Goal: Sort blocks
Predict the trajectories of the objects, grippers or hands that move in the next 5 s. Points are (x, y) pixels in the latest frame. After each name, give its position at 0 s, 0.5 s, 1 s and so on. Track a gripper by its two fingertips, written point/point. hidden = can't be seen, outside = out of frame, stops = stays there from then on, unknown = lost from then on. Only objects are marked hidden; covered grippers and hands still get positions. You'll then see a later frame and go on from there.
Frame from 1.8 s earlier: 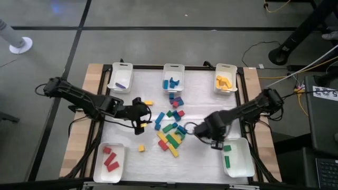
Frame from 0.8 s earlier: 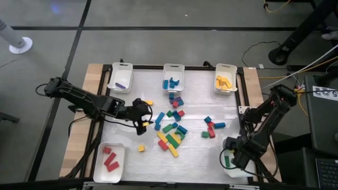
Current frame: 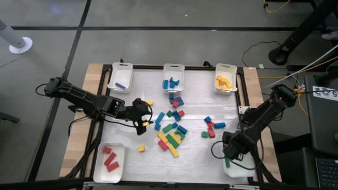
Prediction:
robot's left gripper: (152, 114)/(154, 122) (152, 114)/(154, 122) (152, 114)/(154, 122) (152, 114)/(154, 122) (152, 114)/(154, 122) (151, 114)/(153, 122) (145, 123)/(146, 130) (141, 132)/(142, 139) (142, 134)/(142, 142) (144, 136)/(144, 144) (141, 143)/(141, 151)
robot's right gripper: (238, 147)/(239, 140) (229, 132)/(230, 125) (223, 130)/(224, 123) (223, 128)/(223, 122) (220, 128)/(220, 122) (219, 128)/(219, 123) (202, 119)/(202, 114) (178, 97)/(179, 92) (172, 87)/(173, 82) (173, 84)/(175, 80) (172, 86)/(175, 79)

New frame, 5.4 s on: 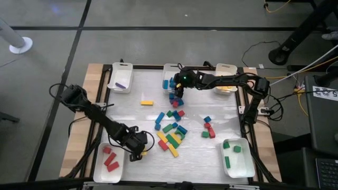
yellow cube: (141, 148) hidden hidden hidden hidden hidden (157, 123) (159, 117) (160, 117) stops
robot's left gripper: (141, 143)/(142, 151) (143, 145)/(143, 153) (142, 145)/(143, 152) (142, 144)/(142, 152) (142, 145)/(143, 150) (151, 131)/(152, 135) (156, 115)/(158, 120) (160, 115)/(161, 119) stops
robot's right gripper: (172, 86)/(175, 79) (172, 86)/(175, 79) (172, 86)/(175, 79) (172, 86)/(175, 79) (176, 86)/(178, 78) (181, 100)/(183, 93) (169, 116)/(168, 107) (163, 120)/(162, 110) (164, 123)/(162, 114) stops

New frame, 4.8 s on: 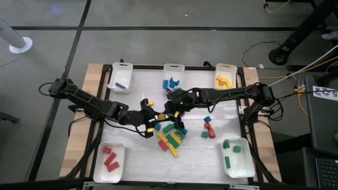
yellow cube: (162, 117) (163, 116) (163, 116) (164, 113) (173, 98) hidden hidden hidden hidden hidden (219, 72)
robot's left gripper: (162, 114)/(163, 119) (163, 114)/(164, 119) (163, 114)/(164, 119) (163, 112)/(164, 120) (160, 105)/(161, 112) (153, 97)/(156, 103) (152, 92)/(155, 99) (151, 93)/(154, 99) (144, 98)/(146, 104) stops
robot's right gripper: (163, 121)/(162, 116) (164, 122)/(162, 115) (163, 121)/(162, 116) (163, 117)/(162, 112) (175, 100)/(176, 95) (211, 78)/(213, 74) (222, 76)/(225, 73) (224, 79)/(227, 75) (224, 79)/(228, 74) stops

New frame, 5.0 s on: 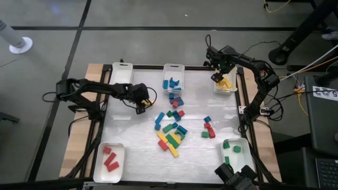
long yellow block: (147, 103) (147, 103) (148, 103) (152, 105) (152, 105) (152, 106) (152, 106) (152, 106) (152, 106) (154, 107) (162, 112)
white bin of yellow blocks: (226, 79) (225, 79) (217, 83) (206, 85) (208, 85) (209, 84) (212, 81) (218, 78) (225, 78) stops
robot's left gripper: (144, 99)/(146, 105) (145, 103)/(146, 107) (147, 104)/(148, 106) (150, 106)/(151, 109) (150, 108)/(151, 110) (150, 108)/(151, 110) (150, 108)/(151, 110) (150, 108)/(151, 110) (150, 108)/(151, 110) (151, 108)/(152, 110) (161, 113)/(160, 115)
robot's right gripper: (222, 79)/(228, 72) (221, 80)/(227, 73) (206, 84)/(211, 77) (199, 87)/(202, 78) (199, 81)/(204, 72) (192, 92)/(196, 84) (205, 87)/(210, 80) (203, 81)/(209, 75) (215, 80)/(222, 74) (207, 76)/(213, 69) (182, 104)/(182, 93)

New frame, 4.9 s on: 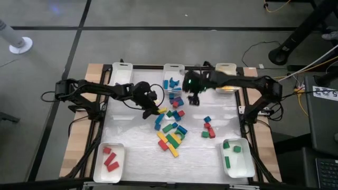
long yellow block: (161, 111) (166, 116) (166, 121) (167, 121) (168, 121) (169, 121) hidden hidden hidden hidden (228, 88)
robot's left gripper: (160, 112)/(160, 114) (164, 118)/(163, 120) (165, 122)/(164, 124) (166, 121)/(164, 123) (166, 122)/(164, 124) (166, 119)/(164, 124) (162, 114)/(162, 118) (163, 116)/(162, 121) (163, 121)/(162, 126) (162, 124)/(161, 130) (159, 121)/(160, 128)
robot's right gripper: (187, 98)/(187, 89) (172, 115)/(170, 104) (171, 128)/(167, 117) (168, 124)/(166, 119) (168, 123)/(167, 120) (172, 120)/(171, 118) (189, 106)/(189, 103) (215, 88)/(216, 85) (226, 74)/(228, 72) (227, 79)/(229, 77) (223, 80)/(227, 75)

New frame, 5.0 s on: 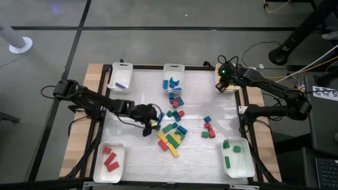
blue cube: (157, 127) (157, 127) (157, 127) (158, 126) (161, 117) (166, 86) (168, 79) (174, 79) (179, 72) stops
robot's left gripper: (159, 121)/(160, 128) (159, 124)/(157, 131) (159, 125)/(158, 131) (159, 126)/(158, 130) (165, 118)/(165, 122) (169, 85)/(170, 89) (168, 76)/(170, 80) (175, 77)/(177, 80) (174, 75)/(178, 80) (176, 78)/(180, 84) (178, 80)/(181, 87)
robot's right gripper: (223, 80)/(227, 75) (223, 80)/(228, 75) (223, 80)/(228, 75) (214, 90)/(218, 86) (210, 98)/(212, 94) (207, 112)/(208, 106) (206, 120)/(207, 113) stops

